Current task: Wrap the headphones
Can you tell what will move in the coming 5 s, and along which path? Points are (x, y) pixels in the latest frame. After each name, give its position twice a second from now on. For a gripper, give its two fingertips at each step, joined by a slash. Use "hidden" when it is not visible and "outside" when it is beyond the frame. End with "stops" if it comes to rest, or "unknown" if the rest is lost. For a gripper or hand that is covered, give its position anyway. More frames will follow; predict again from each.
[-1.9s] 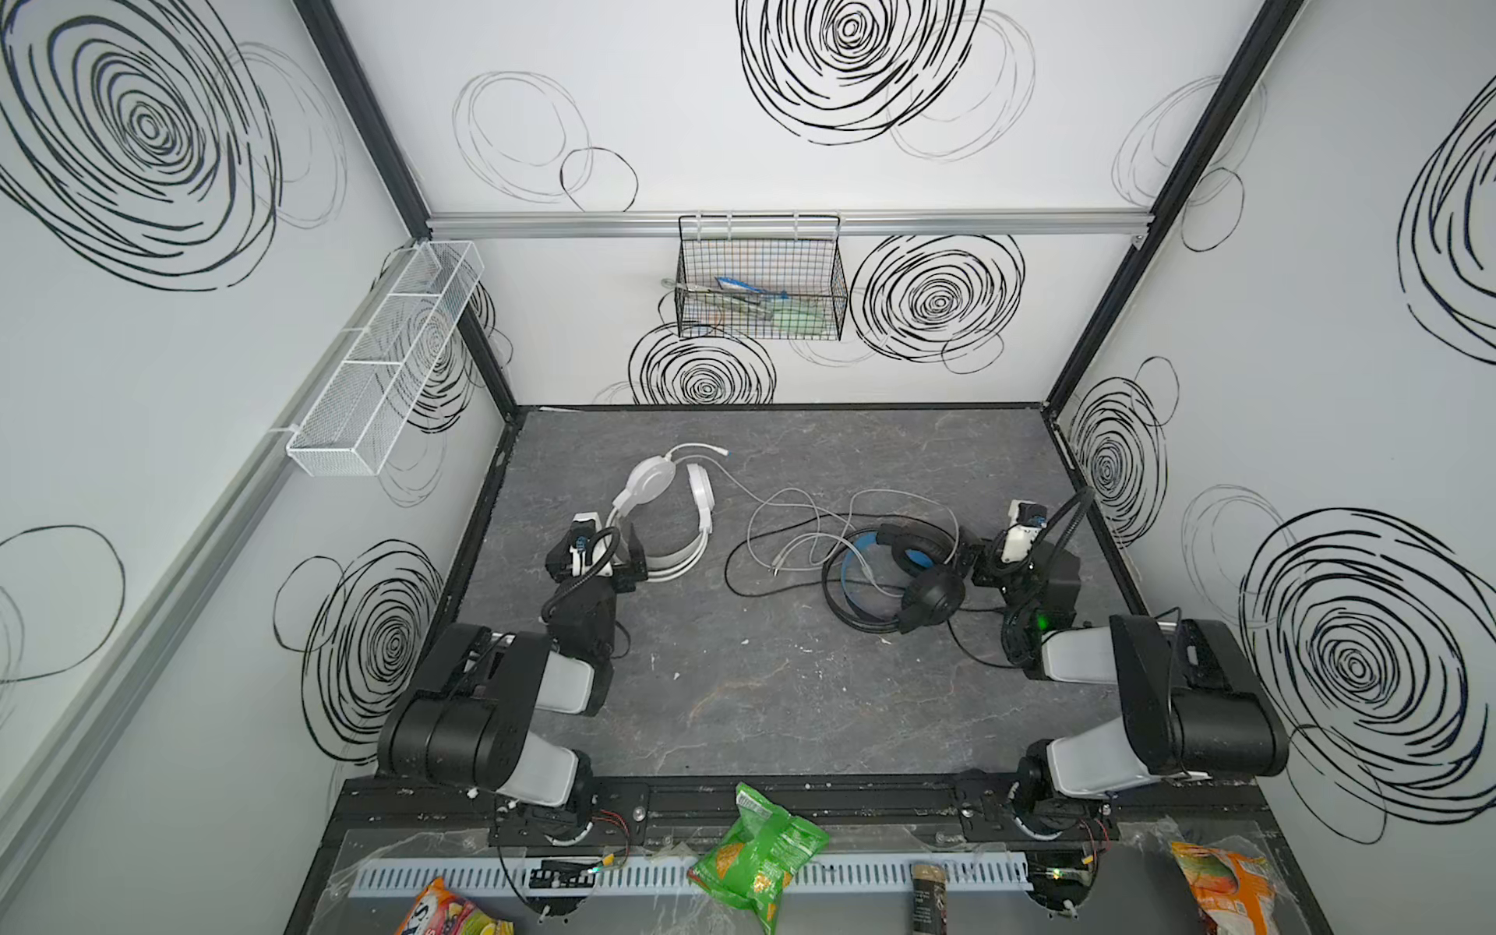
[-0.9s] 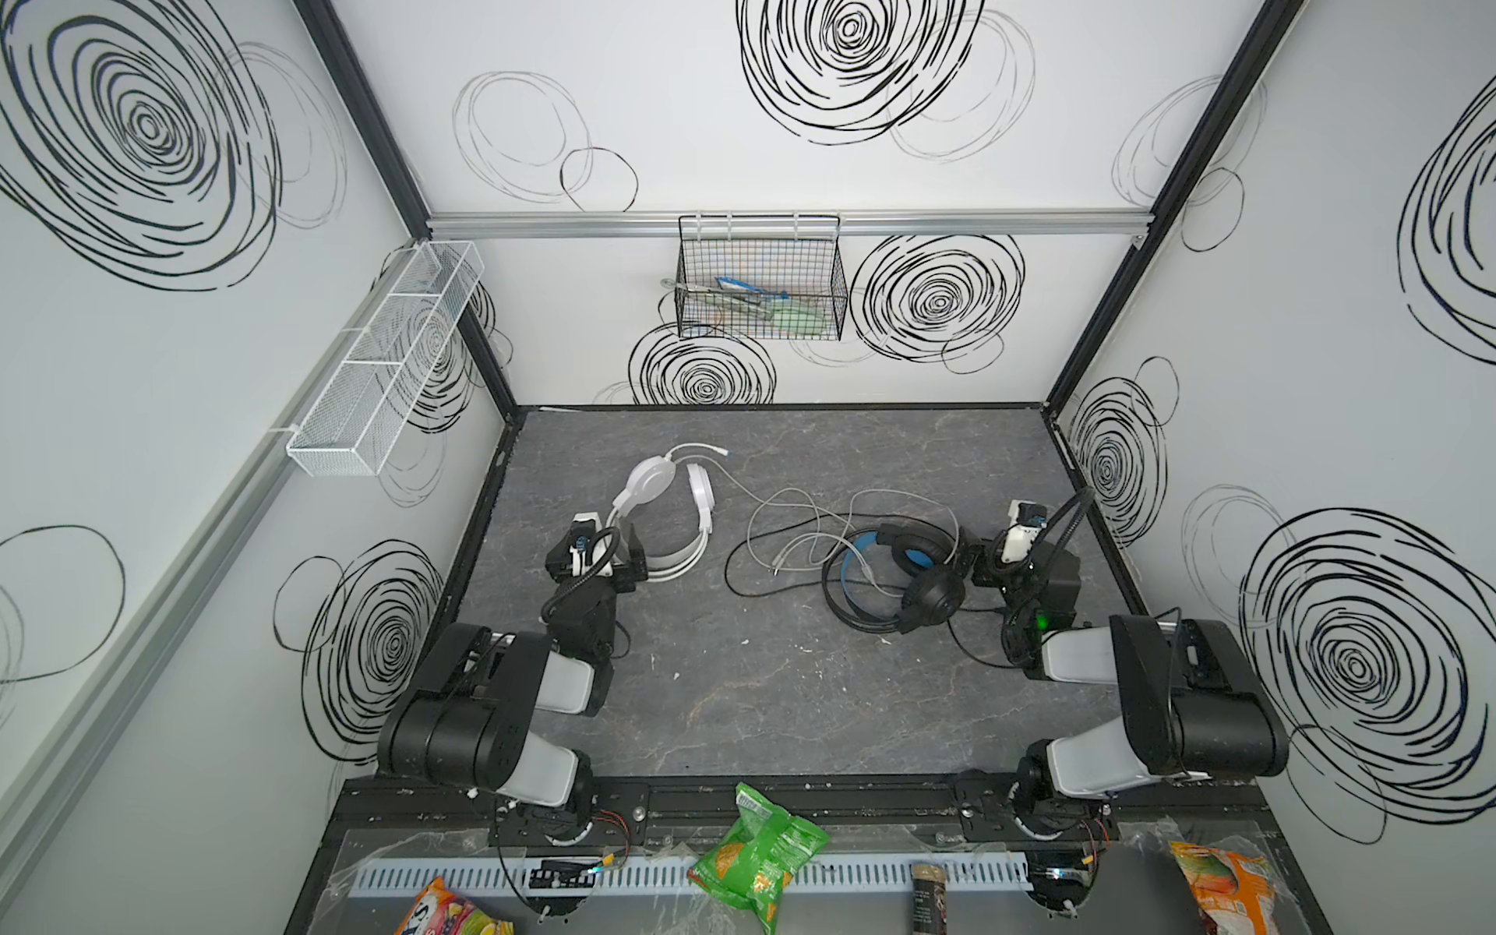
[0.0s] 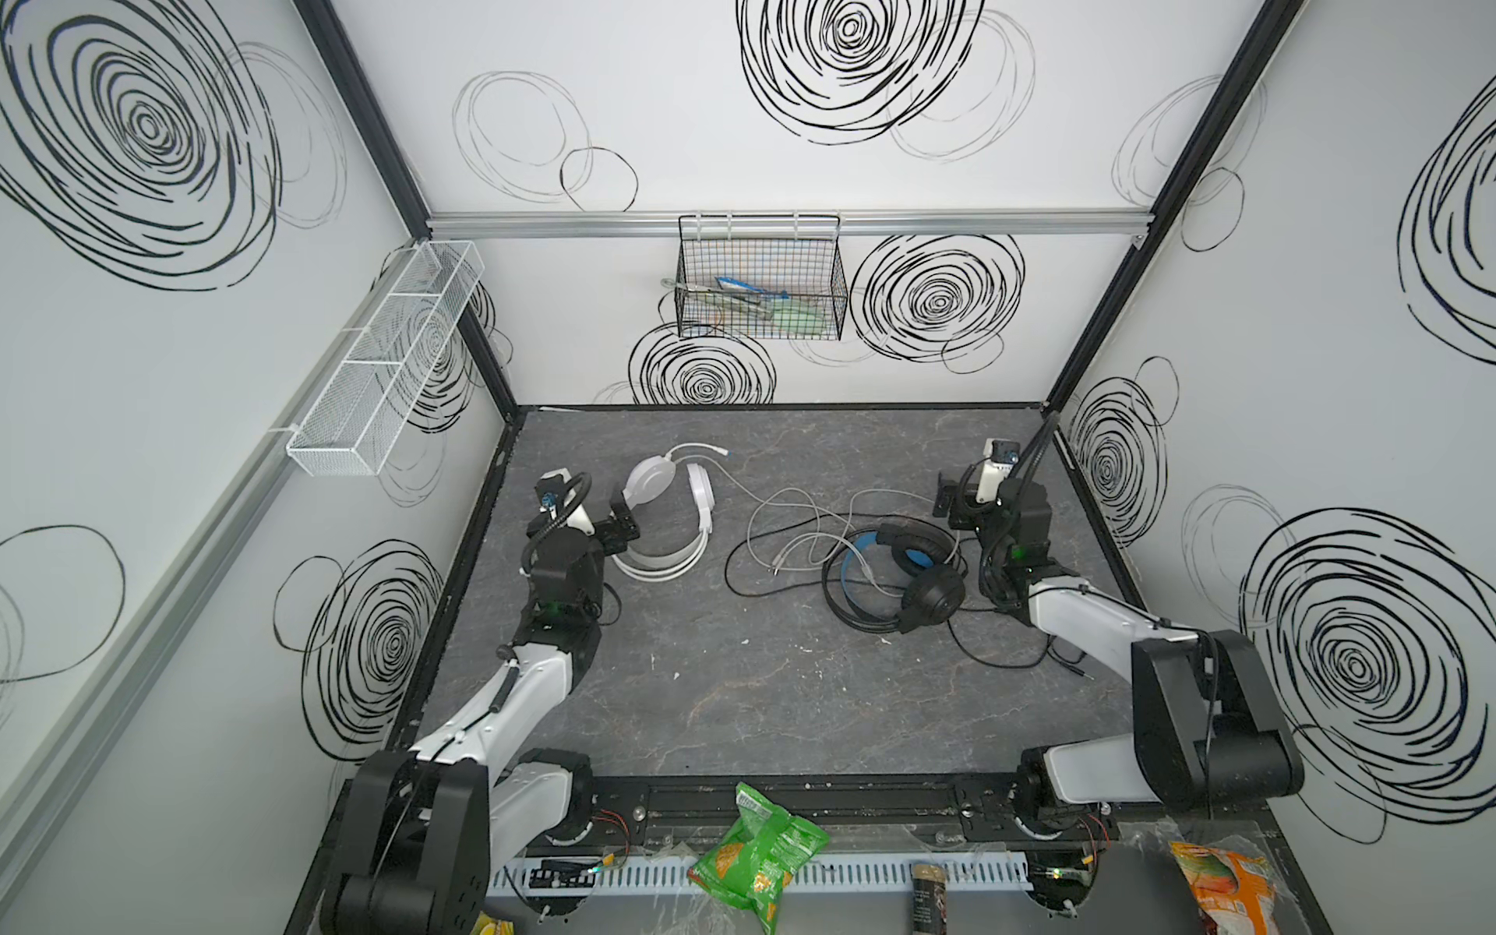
white headphones with cable: (666, 512) (666, 512) (666, 512) (669, 512) (680, 512) (691, 512) (700, 513) (701, 516) (703, 503) (716, 457) (725, 457)
robot's left gripper: (559, 504)/(616, 489) (582, 522)/(629, 493) (596, 581)/(638, 547) (623, 572)/(660, 543) (632, 560)/(640, 556) (627, 540)/(663, 535) (635, 568)/(676, 553) (634, 560)/(659, 548) (644, 546)/(646, 545) (635, 451)/(638, 451) (649, 459)/(652, 459)
robot's right gripper: (945, 474)/(1001, 476) (879, 432)/(929, 439) (836, 455)/(887, 454) (826, 460)/(878, 450) (859, 461)/(917, 445) (866, 463)/(924, 446) (861, 463)/(918, 444) (865, 461)/(923, 440) (865, 458)/(924, 437) (879, 456)/(933, 432) (873, 493)/(914, 463)

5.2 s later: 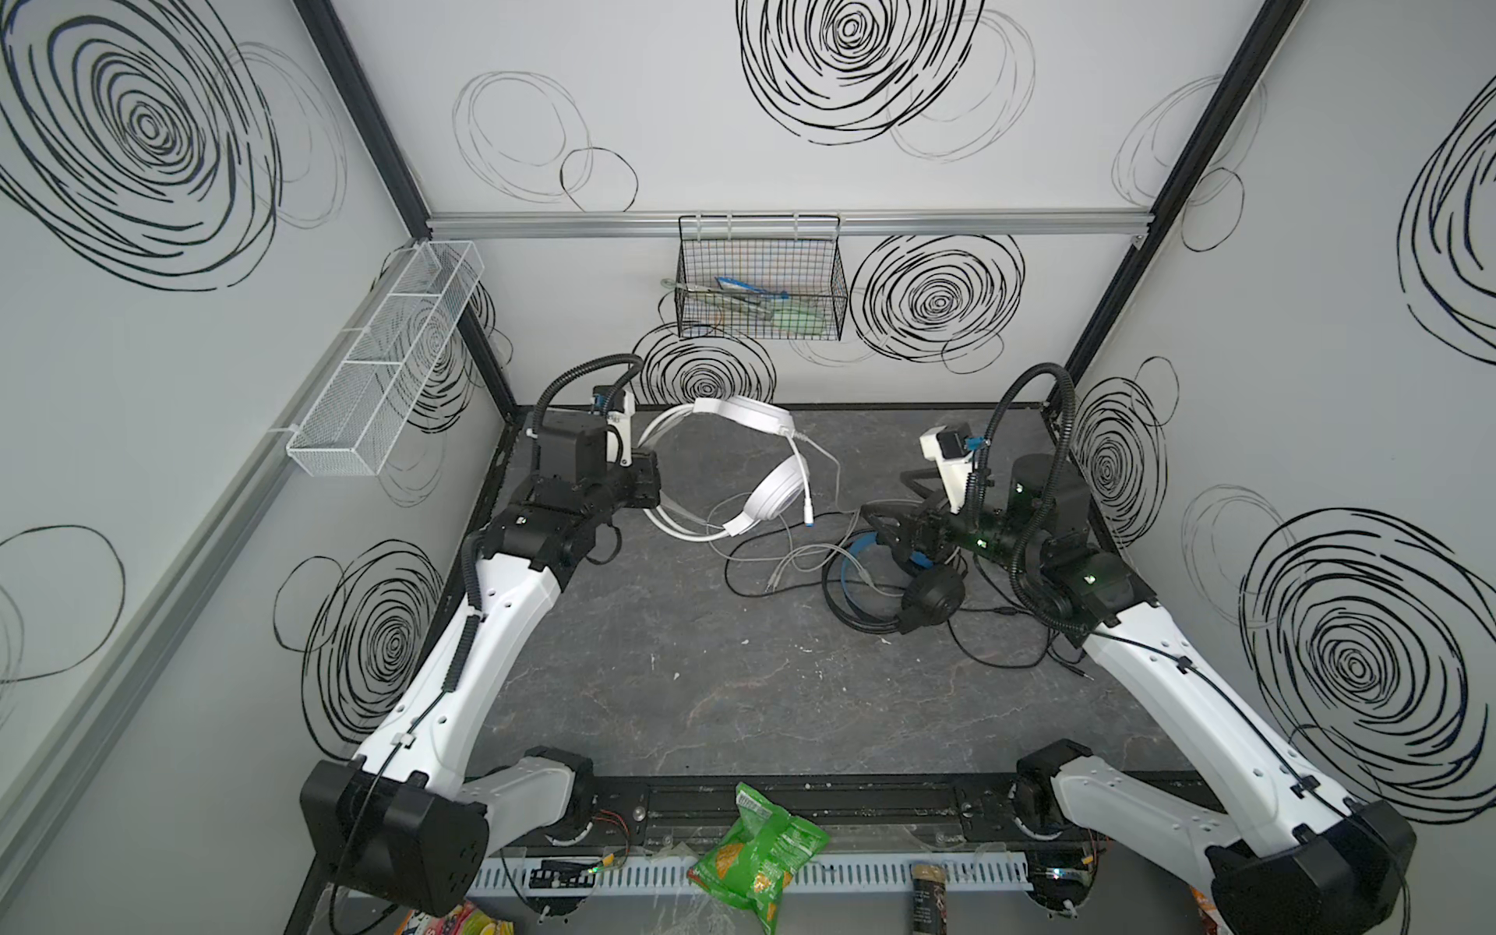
white headphones with cable: (727, 467) (727, 449) (738, 421) (748, 394) (753, 364) (754, 352) (744, 365) (722, 446) (728, 524) (773, 579) (819, 622)
robot's left gripper: (650, 458)/(653, 458) (649, 445)/(652, 445) (660, 408)/(663, 408) (664, 388)/(667, 388) (661, 356)/(664, 355) (666, 354)/(669, 354) (657, 364)/(660, 363) (640, 441)/(643, 440) (627, 512)/(630, 512) (710, 530)/(712, 532) (760, 549)/(762, 551)
robot's right gripper: (863, 508)/(901, 475) (835, 507)/(870, 471) (820, 493)/(853, 459) (809, 498)/(839, 462) (808, 498)/(834, 465) (799, 505)/(816, 479) (807, 499)/(811, 494) (891, 446)/(891, 446) (914, 394)/(915, 394) (819, 419)/(820, 418) (801, 448)/(801, 448)

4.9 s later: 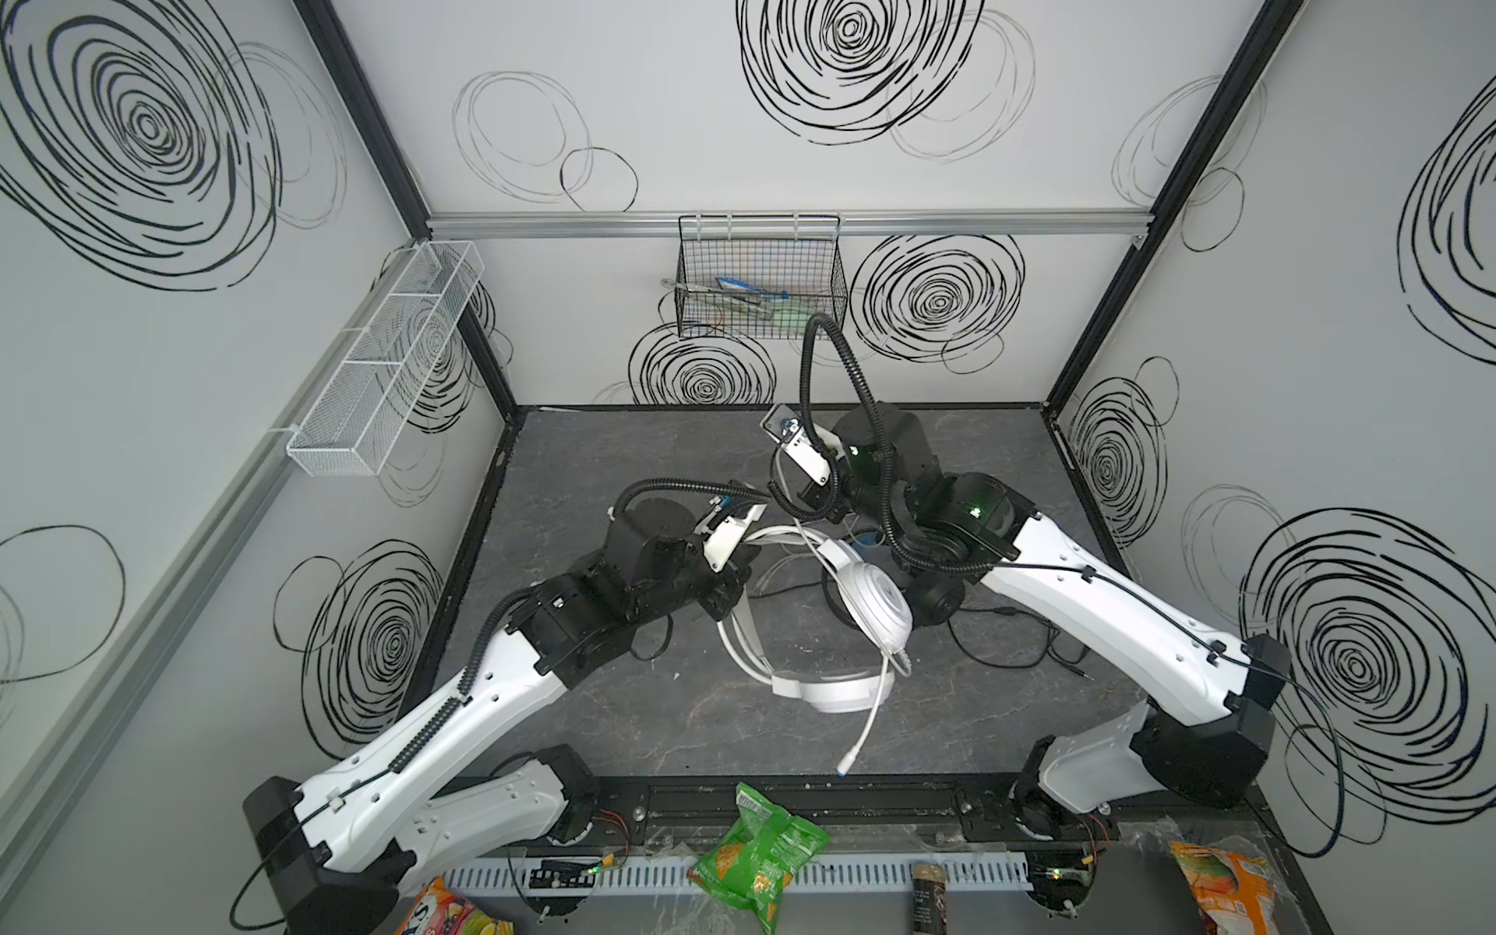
white headphones with cable: (816, 622) (830, 622) (842, 593) (844, 544) (844, 496) (842, 466) (824, 427) (804, 400) (729, 365) (706, 390) (717, 444)
robot's left gripper: (755, 545)/(757, 548) (769, 539)/(772, 541) (769, 511)/(771, 513) (756, 466)/(758, 468) (749, 441)/(752, 442) (741, 426)/(744, 427) (714, 396)/(717, 396) (696, 381)/(699, 381) (631, 376)/(634, 375) (606, 403)/(609, 402) (620, 444)/(623, 444)
robot's right gripper: (803, 445)/(803, 445) (798, 467)/(805, 457) (806, 468)/(825, 446) (797, 482)/(822, 451) (780, 491)/(801, 462) (770, 512)/(784, 490) (774, 527)/(785, 510) (779, 523)/(779, 522) (794, 558)/(794, 557) (789, 582)/(790, 581) (771, 569)/(772, 568)

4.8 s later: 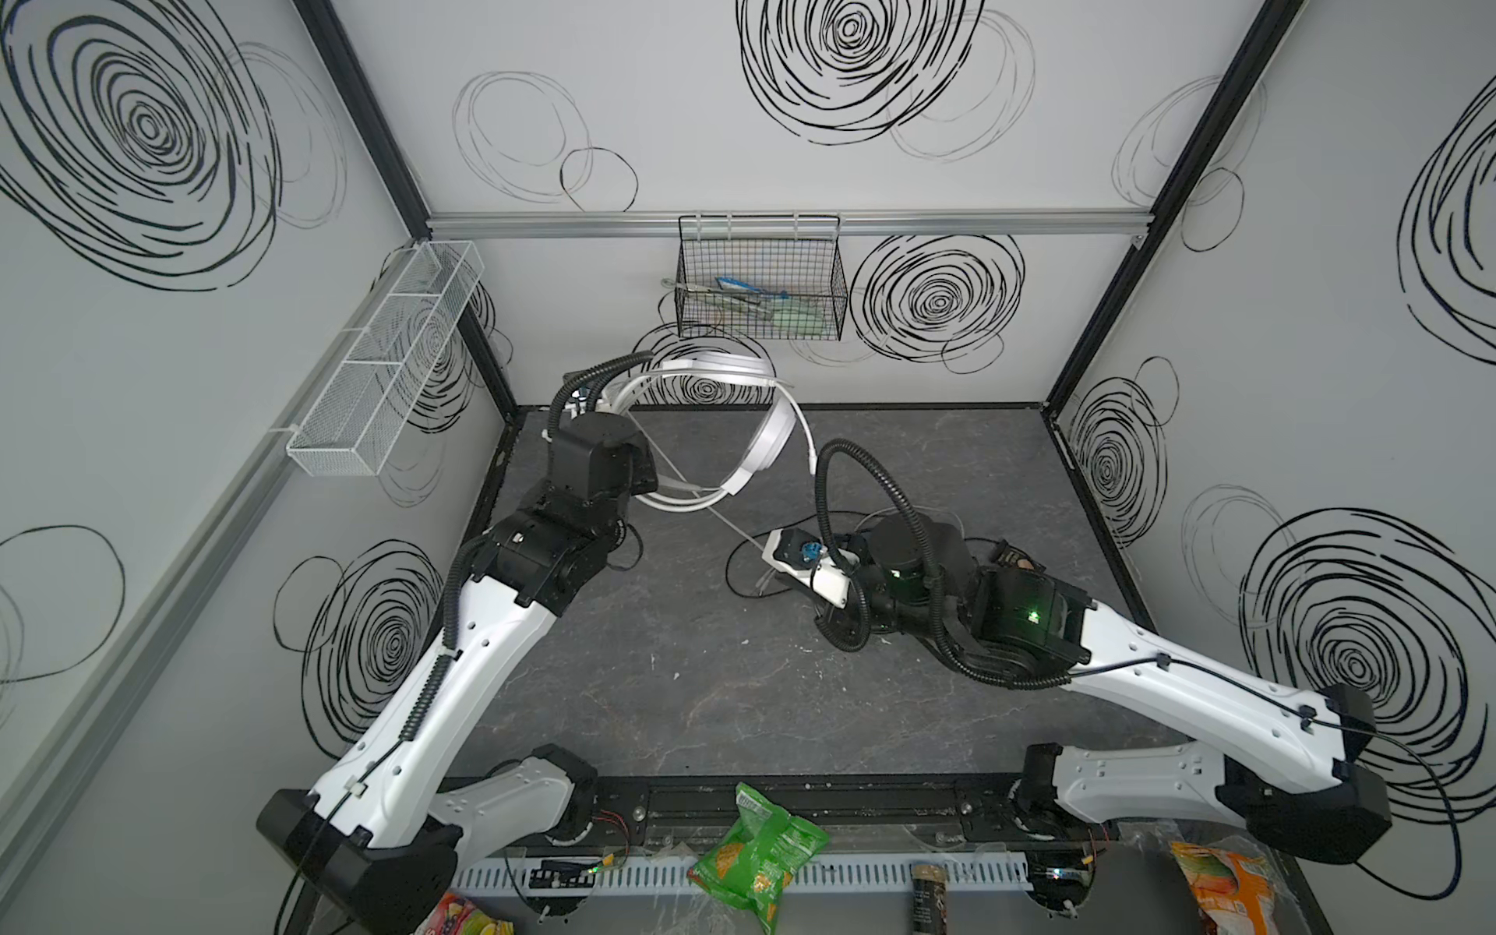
white headphones with cable: (711, 430) (730, 473) (749, 516) (765, 549) (775, 580) (772, 587) (758, 564) (733, 499) (709, 466) (714, 476) (748, 521)
robot's left gripper: (612, 434)/(615, 433) (629, 460)/(632, 460) (669, 475)/(672, 477) (704, 494)/(706, 496) (714, 505)/(716, 507) (719, 527)/(721, 529) (681, 501)/(684, 503) (630, 475)/(634, 475) (596, 451)/(599, 451) (618, 446)/(621, 446) (674, 483)/(677, 485)
robot's right gripper: (777, 578)/(778, 577) (772, 555)/(772, 553) (784, 533)/(784, 532) (799, 525)/(800, 520) (806, 519)/(812, 503) (814, 520)/(818, 504) (820, 496)/(826, 483) (792, 501)/(799, 488) (796, 514)/(802, 505) (817, 508)/(824, 498) (824, 454)/(833, 439)

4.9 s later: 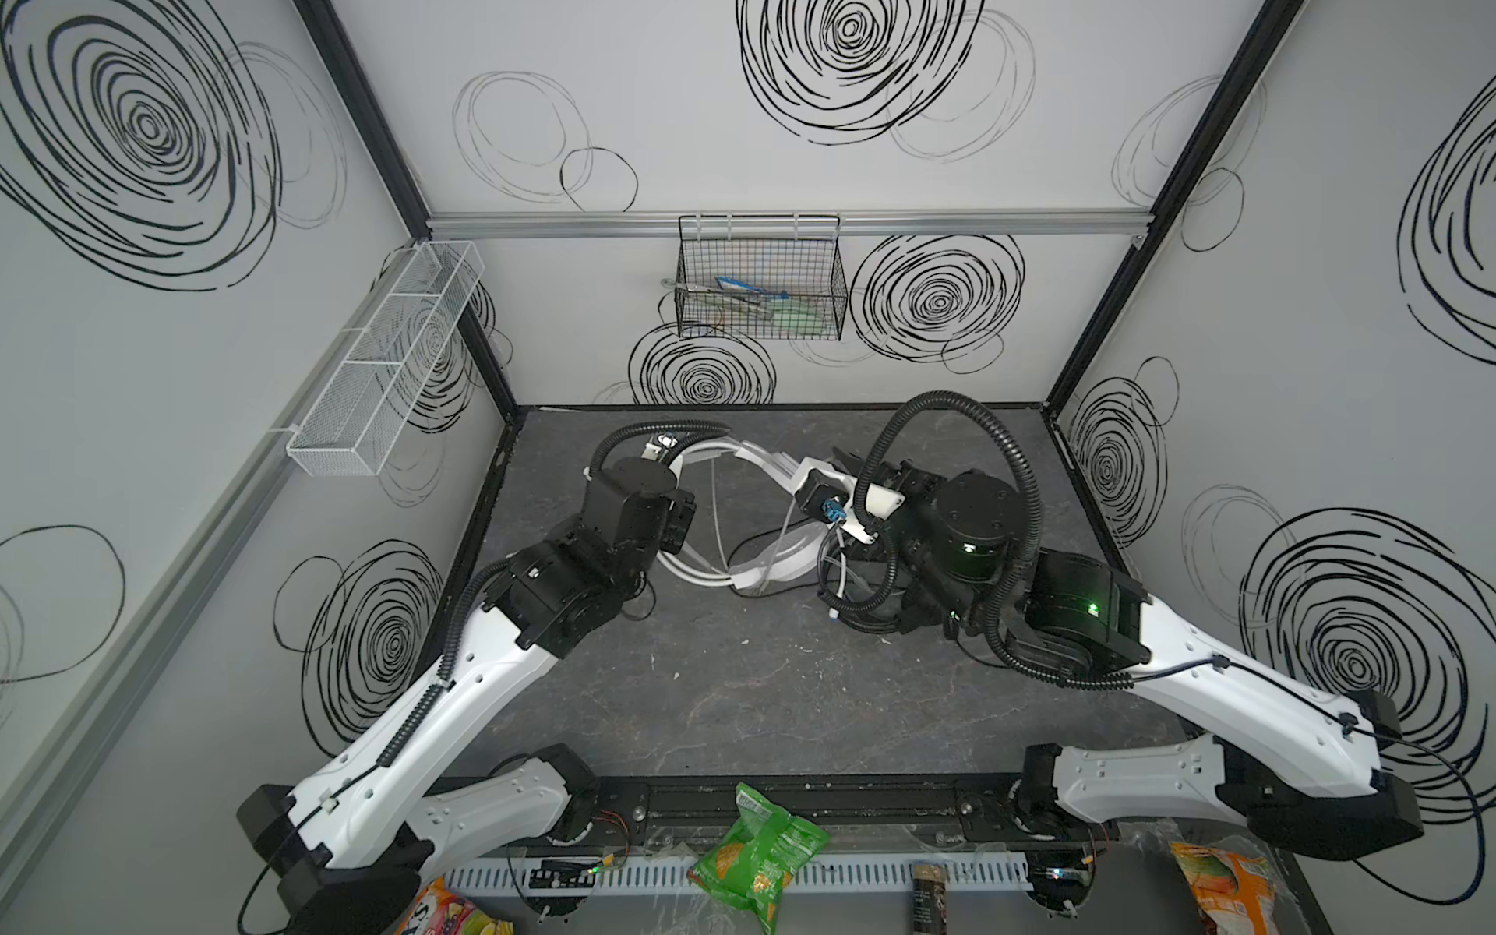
white headphones with cable: (743, 514) (759, 540) (762, 536) (760, 489) (768, 463) (775, 442) (783, 444) (770, 428) (744, 407) (711, 397) (692, 417)
robot's left gripper: (658, 474)/(661, 475) (701, 498)/(703, 500) (691, 500)/(694, 502) (669, 445)/(672, 446) (667, 414)/(670, 415) (681, 408)/(684, 409) (690, 411)/(693, 412) (688, 409)/(691, 410) (659, 400)/(662, 400) (623, 400)/(626, 400) (598, 426)/(601, 426)
robot's right gripper: (828, 464)/(837, 451) (795, 439)/(802, 424) (842, 472)/(891, 418) (869, 529)/(918, 496) (796, 578)/(823, 539) (740, 612)/(756, 573) (712, 640)/(725, 608) (718, 645)/(728, 624) (738, 638)/(738, 638) (763, 664)/(763, 663) (784, 635)/(784, 634)

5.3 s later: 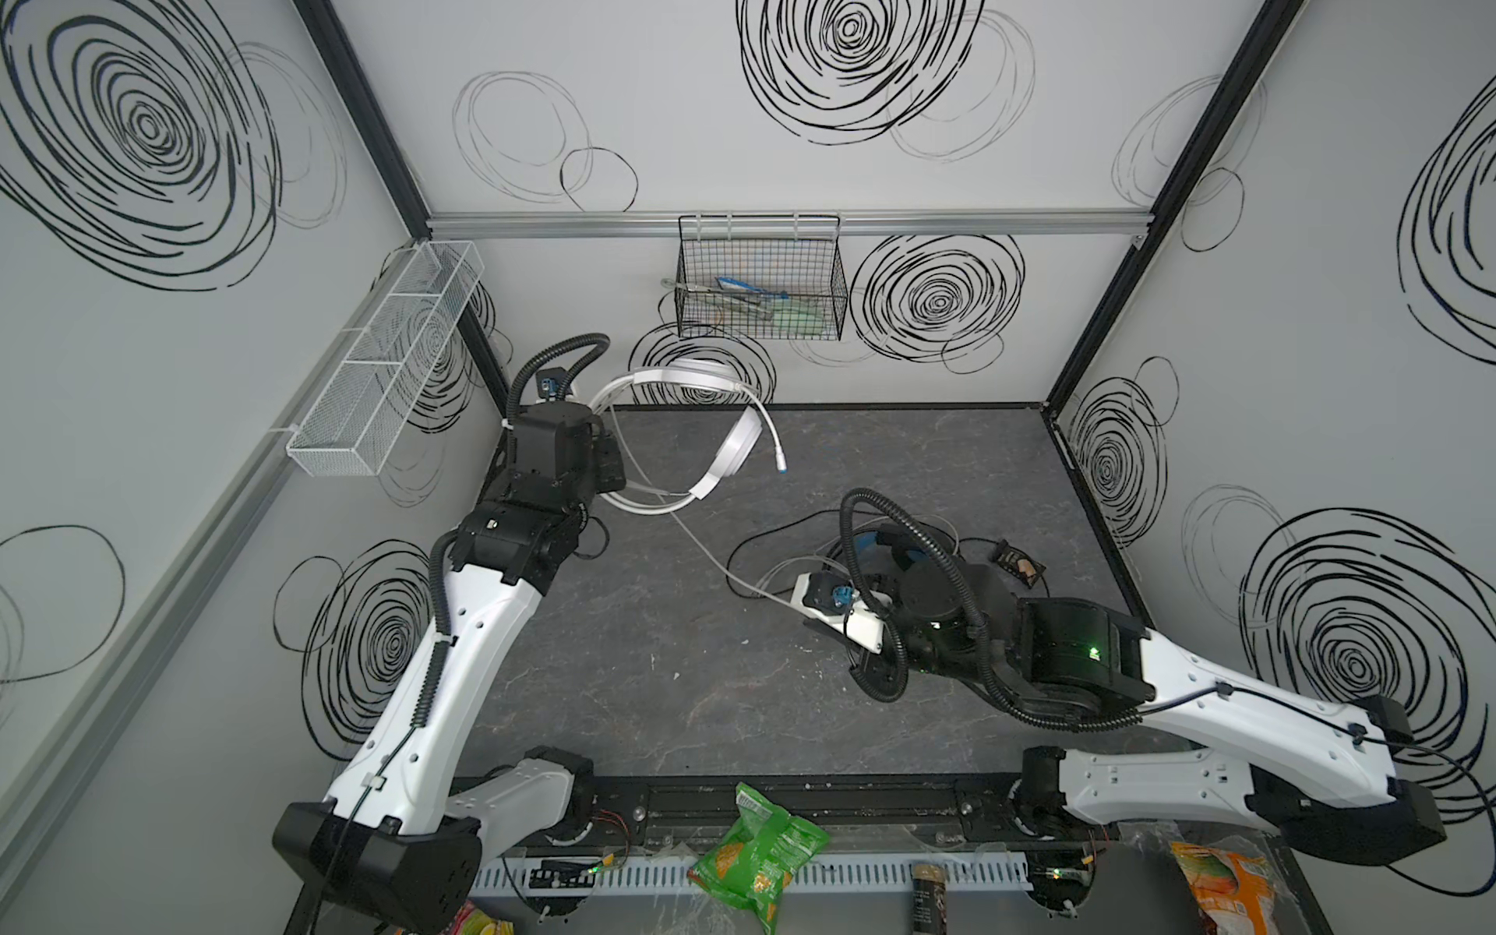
white headphones with cable: (685, 437) (682, 453) (692, 465) (724, 502) (749, 563) (767, 592) (785, 599) (795, 580) (810, 525) (820, 493) (820, 481)
robot's left gripper: (586, 440)/(589, 439) (588, 456)/(591, 456) (598, 463)/(601, 462) (642, 482)/(645, 482) (682, 515)/(685, 516) (704, 531)/(707, 533) (724, 527)/(726, 529) (722, 491)/(724, 493) (725, 434)/(727, 435) (727, 413)/(729, 415) (724, 406)/(727, 408)
robot's right gripper: (806, 621)/(806, 620) (834, 597)/(835, 597) (804, 620)/(804, 619) (775, 565)/(775, 564) (789, 519)/(790, 518) (805, 472)/(805, 471) (811, 461)/(812, 459) (812, 481)/(822, 467) (779, 495)/(796, 464) (776, 505)/(797, 469) (767, 520)/(785, 493)

